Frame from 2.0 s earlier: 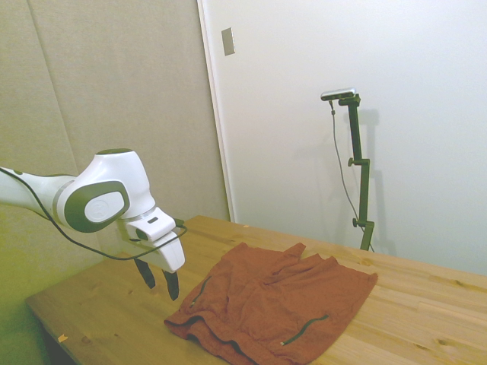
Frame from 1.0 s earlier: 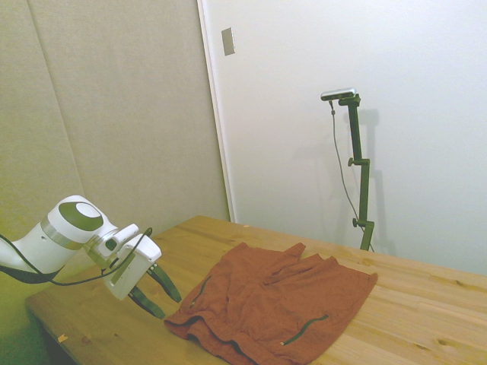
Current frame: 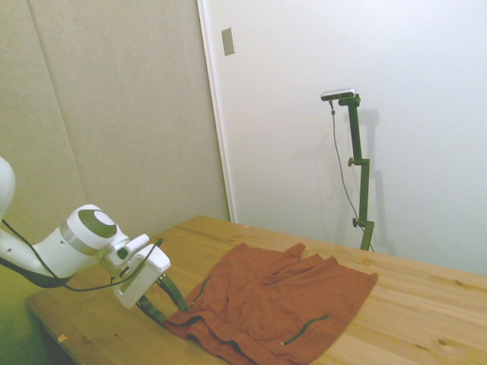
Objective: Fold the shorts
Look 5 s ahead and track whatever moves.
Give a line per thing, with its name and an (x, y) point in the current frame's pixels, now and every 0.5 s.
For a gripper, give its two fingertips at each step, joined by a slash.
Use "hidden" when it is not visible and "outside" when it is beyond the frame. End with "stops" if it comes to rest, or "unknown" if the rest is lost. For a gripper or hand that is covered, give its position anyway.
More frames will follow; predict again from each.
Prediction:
rust-red shorts: (272, 304) (273, 304) (273, 304) (272, 303) (268, 301) (264, 298) (263, 298) (269, 303) (270, 306) stops
gripper: (184, 310)/(168, 324) (189, 311)/(178, 322) (185, 315)/(179, 320) (177, 310)/(176, 310) (177, 287)/(177, 287) (176, 266)/(176, 266) (180, 264)/(180, 264) (202, 273)/(202, 273) (209, 328)/(209, 328) (217, 348)/(217, 348) (227, 355)/(218, 344)

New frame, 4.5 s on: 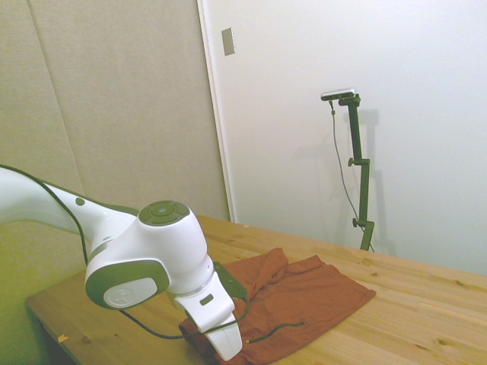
gripper: (217, 348)/(217, 348) (227, 355)/(218, 344) (218, 287)/(203, 286) (201, 256)/(187, 268) (202, 251)/(188, 262) (205, 257)/(192, 269) (216, 260)/(203, 272) (222, 261)/(208, 272) (218, 265)/(208, 272) (213, 269)/(208, 272) (211, 271)/(211, 271)

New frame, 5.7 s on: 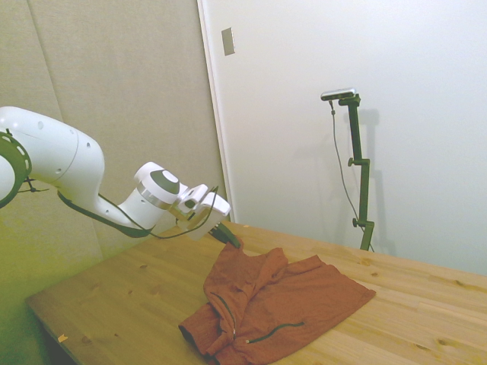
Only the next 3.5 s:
rust-red shorts: (271, 305) (276, 307) (279, 308) (280, 309) (281, 312) stops
gripper: (241, 245)/(241, 245) (280, 240)/(280, 240) (309, 227)/(309, 227) (335, 232)/(335, 232) (360, 264)/(360, 264) (369, 270)/(360, 272) (378, 261)/(359, 265) (304, 247)/(283, 247)

